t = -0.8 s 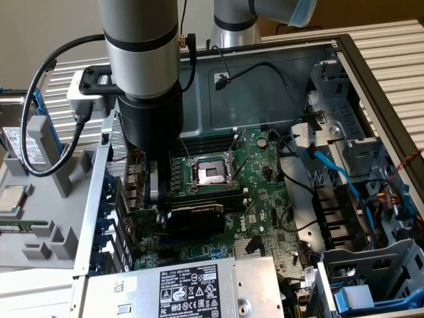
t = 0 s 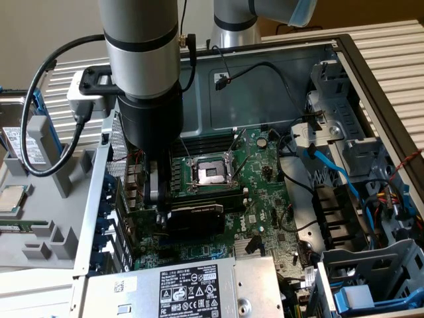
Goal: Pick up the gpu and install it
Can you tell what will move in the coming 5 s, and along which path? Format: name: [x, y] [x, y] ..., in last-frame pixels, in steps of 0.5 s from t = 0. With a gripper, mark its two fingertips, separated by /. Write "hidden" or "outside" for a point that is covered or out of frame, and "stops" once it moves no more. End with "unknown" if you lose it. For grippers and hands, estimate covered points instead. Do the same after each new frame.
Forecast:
black robot gripper: [162, 212]/[162, 208] [162, 212]/[162, 208] [162, 212]/[162, 208] [162, 213]/[162, 209] [162, 214]/[162, 210] [162, 214]/[162, 207] [161, 213]/[162, 203] [161, 206]/[162, 196] [163, 201]/[165, 191] [171, 198]/[172, 188] [179, 195]/[179, 185]

